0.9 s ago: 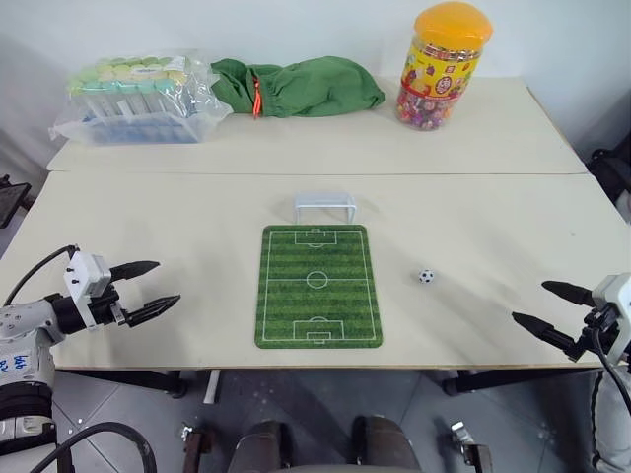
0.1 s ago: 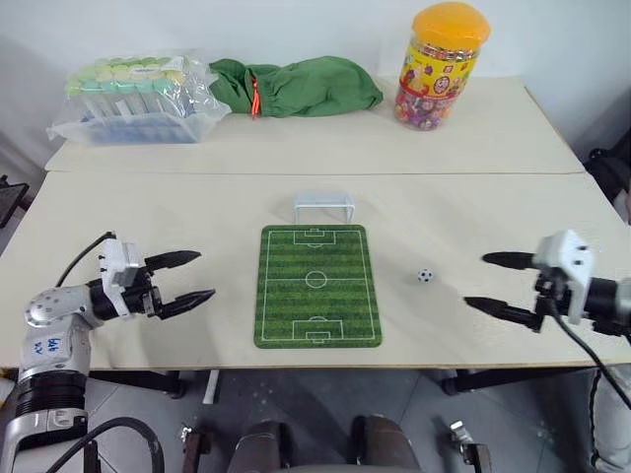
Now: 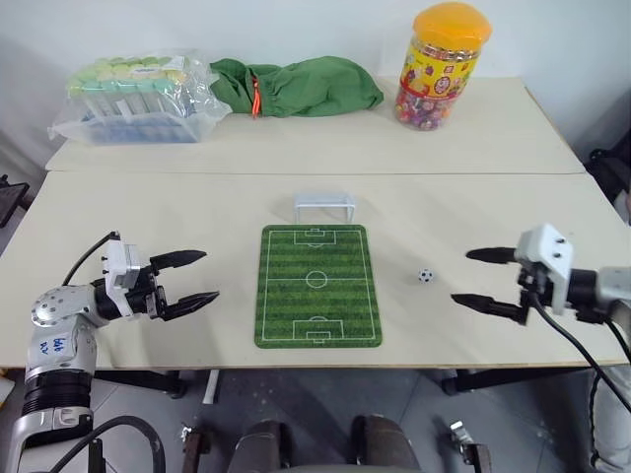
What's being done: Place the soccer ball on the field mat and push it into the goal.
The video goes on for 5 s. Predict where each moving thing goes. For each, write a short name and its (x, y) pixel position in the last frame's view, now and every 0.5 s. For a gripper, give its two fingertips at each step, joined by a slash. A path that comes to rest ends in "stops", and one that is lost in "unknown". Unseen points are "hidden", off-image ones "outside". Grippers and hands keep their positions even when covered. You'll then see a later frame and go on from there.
small black-and-white soccer ball: (426, 276) (426, 276) (393, 283) (331, 314) (317, 324) (314, 327) (314, 328) (314, 328) (311, 272) (307, 216) (306, 204)
left gripper: (206, 253)/(219, 293) (216, 264)/(227, 307) (217, 273)/(226, 318) (214, 282)/(222, 327) (210, 298)/(217, 346) (209, 296)/(217, 345) (207, 297)/(214, 345) (201, 300)/(207, 349) (197, 286)/(203, 337) (183, 266)/(194, 310) (167, 259)/(183, 298)
right gripper: (465, 254)/(451, 296) (432, 258)/(424, 288) (385, 270)/(382, 292) (319, 306)/(321, 324) (306, 318)/(310, 335) (304, 319)/(309, 342) (308, 337)/(311, 351) (302, 346)/(304, 352) (314, 265)/(315, 270) (383, 224)/(381, 234) (432, 238)/(427, 256)

